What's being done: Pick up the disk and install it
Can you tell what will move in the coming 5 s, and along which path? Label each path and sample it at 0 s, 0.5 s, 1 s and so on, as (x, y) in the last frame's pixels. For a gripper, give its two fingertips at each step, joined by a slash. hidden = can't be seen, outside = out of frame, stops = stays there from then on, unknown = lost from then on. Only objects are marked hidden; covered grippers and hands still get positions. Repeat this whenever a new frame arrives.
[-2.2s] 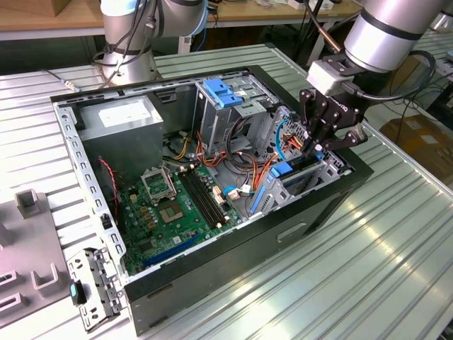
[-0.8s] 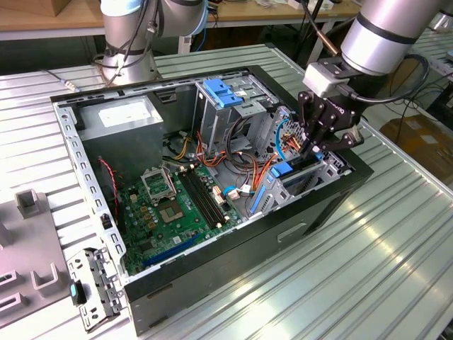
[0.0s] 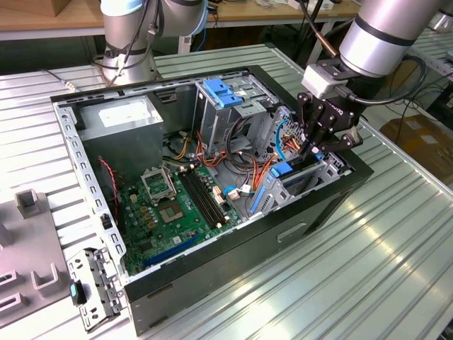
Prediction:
gripper: (305, 154)/(307, 156) (306, 149)/(311, 154) (307, 148)/(311, 153) (309, 150)/(309, 150) (309, 150)/(309, 150) (309, 150)/(309, 150) (307, 151)/(308, 151) (309, 148)/(309, 148) (316, 132)/(316, 132) (310, 129)/(310, 130) (297, 114)/(298, 114)

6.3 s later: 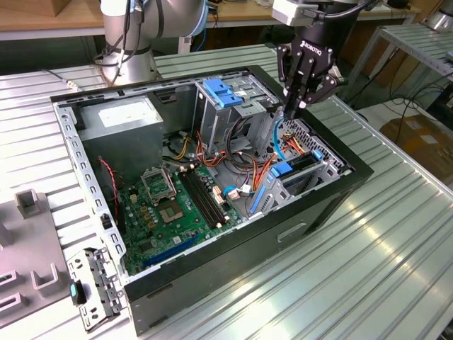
gripper: (290, 112)/(295, 116) (289, 108)/(297, 114) (290, 111)/(298, 117) (289, 114)/(297, 119) (293, 119)/(293, 119) (297, 122)/(298, 122) (298, 125)/(301, 126) (298, 127)/(304, 130) (299, 128)/(302, 130) (298, 129)/(301, 130) (296, 130)/(299, 131)

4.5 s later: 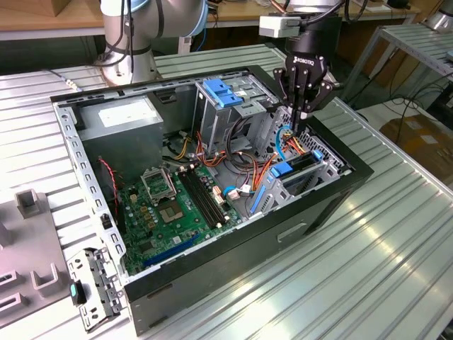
gripper: (298, 129)/(301, 130) (296, 130)/(299, 131) (295, 131)/(298, 132) (294, 131)/(297, 133) (291, 132)/(294, 133) (294, 136)/(296, 138) (295, 138)/(297, 140) (294, 139)/(297, 141) (294, 141)/(297, 142) stops

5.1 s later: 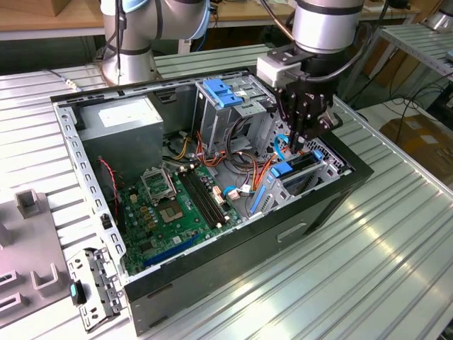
gripper: (295, 145)/(298, 147) (299, 150)/(301, 152) (300, 151)/(302, 153) (301, 153)/(303, 155) stops

